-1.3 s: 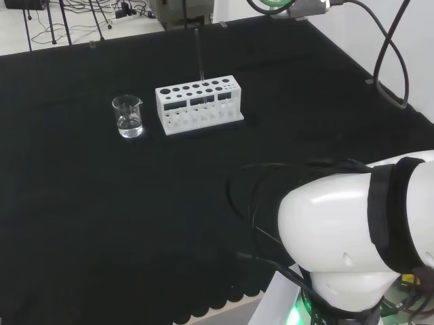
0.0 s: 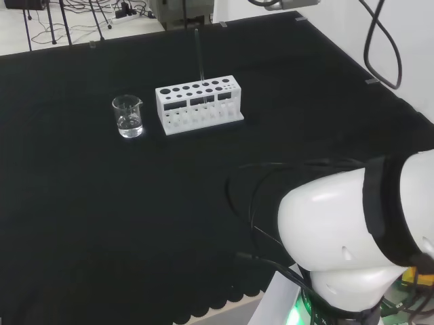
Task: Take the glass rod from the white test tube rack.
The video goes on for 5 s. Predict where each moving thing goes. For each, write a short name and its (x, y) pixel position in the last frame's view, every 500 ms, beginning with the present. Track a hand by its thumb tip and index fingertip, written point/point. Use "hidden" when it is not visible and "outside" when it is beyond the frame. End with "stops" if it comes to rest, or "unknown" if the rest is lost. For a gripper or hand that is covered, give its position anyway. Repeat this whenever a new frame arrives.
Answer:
clear glass rod: (201, 68) (201, 68) (201, 68) (201, 68) (201, 68) (201, 68) (201, 68) (201, 68) (202, 69) (205, 70) (207, 49)
five-fingered robot hand: outside outside outside outside (194, 14)/(212, 16) (194, 21)/(209, 21) (195, 32)/(206, 29) (195, 42)/(203, 36) (196, 44)/(204, 39) (199, 47)/(206, 41) (199, 25)/(207, 20)

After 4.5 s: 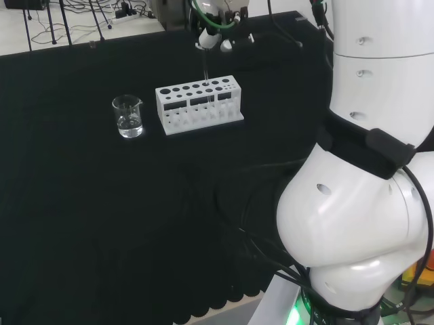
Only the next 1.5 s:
clear glass rod: (205, 70) (207, 49) (203, 40) (199, 37)
five-fingered robot hand: (199, 47)/(206, 41) (199, 25)/(207, 20) (195, 14)/(203, 10) (191, 9)/(200, 5)

